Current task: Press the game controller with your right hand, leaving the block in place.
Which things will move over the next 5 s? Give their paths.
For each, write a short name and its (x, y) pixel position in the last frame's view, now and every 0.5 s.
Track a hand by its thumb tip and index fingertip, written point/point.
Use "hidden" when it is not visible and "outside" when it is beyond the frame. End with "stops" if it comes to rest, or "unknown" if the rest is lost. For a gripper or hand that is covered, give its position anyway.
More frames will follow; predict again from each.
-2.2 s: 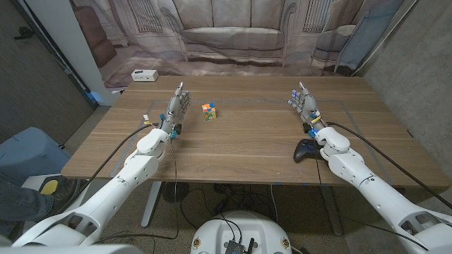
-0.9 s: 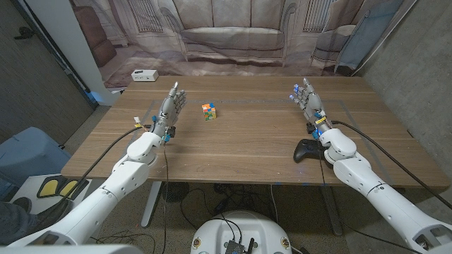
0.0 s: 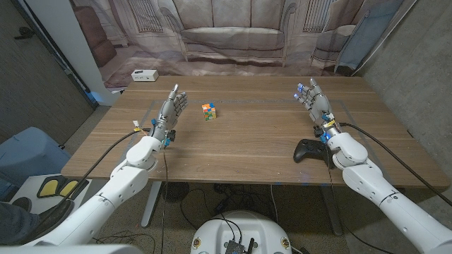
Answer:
left robot hand: (177, 85)/(184, 93) (177, 85)/(186, 92) (174, 84)/(183, 92) (173, 83)/(182, 90) (176, 81)/(184, 88) (181, 80)/(188, 87) (184, 79)/(191, 87) (188, 77)/(195, 85) stops
right robot hand: (311, 79)/(299, 85) (318, 80)/(304, 86) (321, 81)/(306, 87) (326, 84)/(311, 88) (334, 88)/(317, 92) (340, 93)/(323, 96) (344, 97)/(326, 100) (347, 103)/(329, 105) (346, 107)/(331, 107) (342, 109)/(331, 108) (338, 111)/(331, 109)

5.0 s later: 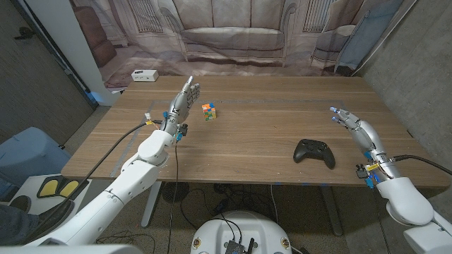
right robot hand: (338, 111)/(331, 109) (332, 113)/(330, 107) (327, 115)/(329, 106) (321, 117)/(324, 105) (313, 120)/(319, 106) (308, 122)/(315, 107) (305, 125)/(312, 109) (300, 126)/(308, 111) (298, 127)/(305, 112) (297, 129)/(303, 115) (297, 132)/(303, 119)

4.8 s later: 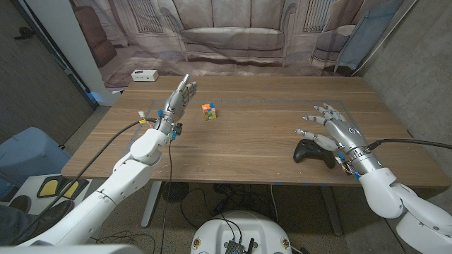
right robot hand: (297, 131)/(303, 118) (296, 134)/(303, 122) (296, 137)/(302, 126) (296, 140)/(302, 129) (296, 143)/(302, 133) (295, 144)/(302, 135) (295, 144)/(302, 136) (295, 145)/(302, 137) stops

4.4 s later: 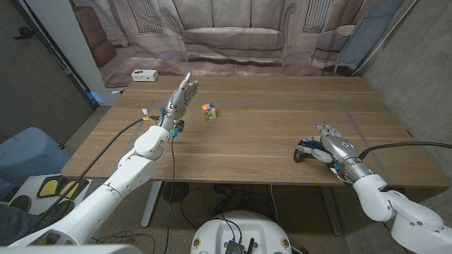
right robot hand: (296, 147)/(302, 140) (297, 147)/(303, 140) (297, 148)/(304, 141) (298, 148)/(304, 141) (298, 148)/(304, 141) (298, 148)/(304, 141) (298, 147)/(305, 141) (299, 147)/(305, 141) (299, 146)/(306, 139) (299, 146)/(307, 132) (299, 145)/(309, 126)

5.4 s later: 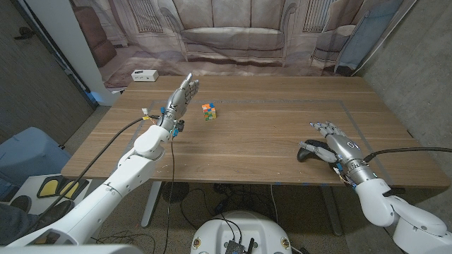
right robot hand: (299, 143)/(310, 123) (299, 136)/(309, 118) (299, 126)/(309, 111) (300, 117)/(308, 104) (302, 108)/(307, 99) (306, 101)/(306, 95) (309, 93)/(305, 91) (313, 86)/(304, 87) (310, 84)/(300, 86) (307, 81)/(296, 85) (304, 79)/(293, 85)

